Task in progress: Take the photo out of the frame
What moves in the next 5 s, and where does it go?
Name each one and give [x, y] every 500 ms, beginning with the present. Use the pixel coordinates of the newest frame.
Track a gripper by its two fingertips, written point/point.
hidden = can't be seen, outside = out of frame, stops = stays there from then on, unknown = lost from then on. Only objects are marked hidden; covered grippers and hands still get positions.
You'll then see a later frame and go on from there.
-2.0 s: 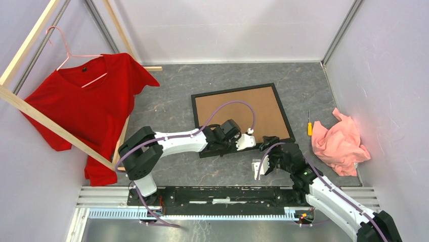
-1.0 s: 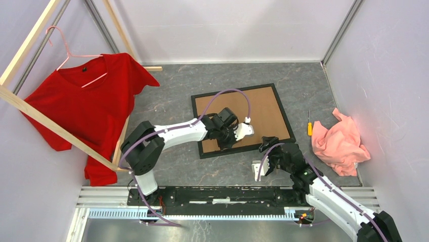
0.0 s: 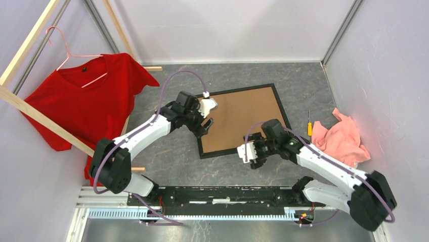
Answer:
black picture frame: [239, 118] [239, 118] [239, 118] [239, 116] [238, 112] [238, 109] [238, 108] [239, 106] [241, 104] [245, 101] [246, 102]
brown backing board: [239, 118] [239, 118] [239, 118] [239, 116] [238, 112] [238, 109] [238, 107] [239, 105] [241, 103] [245, 100] [246, 101]
robot's left gripper: [198, 120]/[207, 132] [184, 115]/[195, 124] [184, 116]/[196, 125] [186, 114]/[197, 124] [187, 123]/[193, 140] [191, 130]/[192, 148] [194, 130]/[196, 146] [197, 127]/[197, 131] [201, 121]/[202, 125] stops
robot's right gripper: [250, 160]/[245, 142] [239, 158]/[236, 145] [235, 149]/[235, 149] [234, 146]/[234, 146] [233, 140]/[233, 140] [227, 134]/[227, 134] [227, 132]/[227, 132] [228, 131]/[228, 131] [234, 132]/[234, 116] [248, 132]/[249, 113] [253, 119]/[253, 112]

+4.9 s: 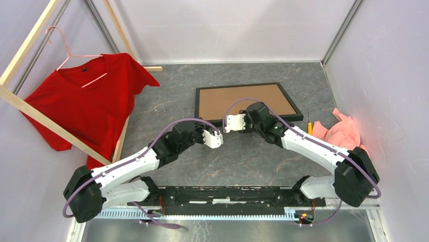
black picture frame: [246, 102] [249, 102] [251, 101] [254, 84] [253, 78] [259, 88] [266, 99] [267, 107] [268, 113] stops
sunflower photo: hidden hidden hidden [255, 77] [253, 78] [259, 88] [266, 99] [267, 107] [268, 113] stops
white mat with clear pane: hidden hidden hidden [255, 77] [253, 78] [259, 88] [266, 99] [267, 107] [268, 113] stops
robot's left gripper: [202, 120]/[203, 125] [196, 101]/[204, 119] [181, 79]/[197, 98] [177, 79]/[194, 96] [180, 81]/[197, 98] [193, 89]/[207, 104] [208, 104]/[220, 113] [219, 110]/[231, 113] [227, 111]/[239, 112] [229, 110]/[241, 112] [230, 110]/[240, 111]
robot's right gripper: [253, 120]/[253, 111] [250, 108]/[251, 102] [244, 101]/[245, 95] [246, 86]/[249, 81] [256, 69]/[261, 65] [273, 73]/[277, 72] [289, 98]/[292, 100] [290, 104]/[293, 106] [294, 109]/[299, 111] stops

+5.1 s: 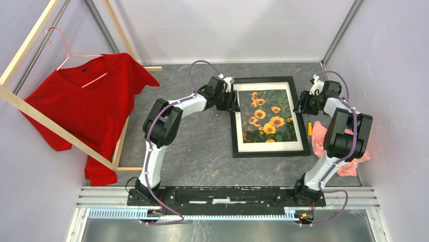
black picture frame: [269, 116] [269, 116] [269, 116] [267, 116] [252, 114] [224, 116] [203, 118] [186, 118] [177, 117] stops
robot's left gripper: [230, 110]/[240, 111] [231, 110]/[237, 110] [231, 109]/[236, 110] [232, 108]/[233, 108] [217, 110]/[218, 110] [195, 110]/[196, 110] [171, 112]/[172, 112] [154, 112]/[155, 112] [145, 109]/[148, 109] [142, 111]/[154, 111] [145, 107]/[162, 107]
robot's right gripper: [295, 110]/[302, 111] [296, 112]/[300, 113] [296, 112]/[300, 112] [296, 111]/[300, 112] [282, 106]/[286, 106] [259, 108]/[262, 108] [235, 113]/[238, 112] [217, 113]/[221, 112] [206, 114]/[211, 112] [206, 111]/[214, 104] [248, 104]/[258, 97]

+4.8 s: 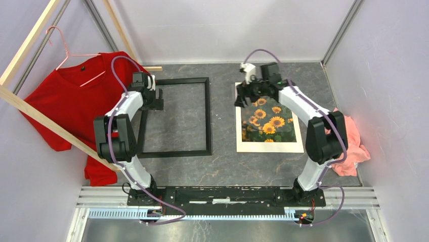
robot's left gripper: [144, 109]/[161, 109] [164, 102]/[180, 105] [217, 102]/[229, 109] [230, 109]/[243, 110] [229, 110]/[242, 108] [232, 108]/[245, 105] [234, 108]/[247, 105] stops
robot's right gripper: [235, 104]/[244, 96] [277, 105]/[288, 103] [290, 109]/[302, 109] [296, 121]/[307, 122] [292, 121]/[302, 122] stops

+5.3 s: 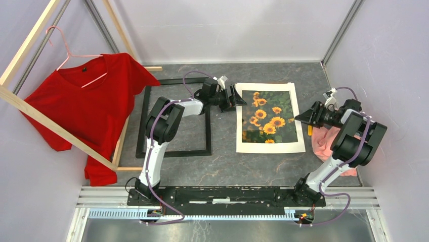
white mat with clear pane: [269, 118] [268, 119] [267, 120] [268, 117] [267, 113] [268, 107] [267, 98] [254, 91] [226, 91] [225, 99] [222, 107]
robot's left gripper: [237, 109]/[246, 105] [236, 109]/[246, 105] [236, 110]/[246, 105] [236, 110]/[246, 106] [221, 102]/[231, 97] [203, 102]/[211, 101] [184, 99]/[192, 101] [177, 108]/[186, 110] stops
robot's right gripper: [296, 117]/[301, 120] [298, 120]/[299, 123] [294, 121]/[295, 125] [292, 122]/[292, 122] [292, 115]/[292, 115] [290, 103]/[290, 103] [284, 93]/[284, 93] [267, 86]/[267, 86] [247, 88]/[247, 88] [244, 97]/[244, 97] [246, 110]/[246, 110]

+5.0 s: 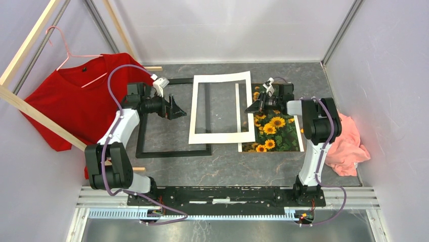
white mat with clear pane: [222, 108] [210, 109] [199, 110] [192, 111] [187, 112] [184, 113] stops
robot's left gripper: [176, 109]/[186, 113] [176, 110]/[185, 114] [174, 109]/[184, 113] [173, 108]/[183, 112] [172, 108]/[182, 112] [190, 94]/[202, 102] [228, 93]/[241, 100] [231, 102]/[244, 106] [235, 108]/[248, 112] stops
robot's right gripper: [246, 111]/[246, 111] [238, 111]/[242, 113] [217, 112]/[226, 113] [204, 116]/[213, 116] [207, 118]/[218, 114] [255, 94]/[268, 90] [288, 100]/[303, 101] [289, 82]/[301, 85] [285, 81]/[295, 84] [282, 80]/[292, 83] [280, 81]/[290, 83]

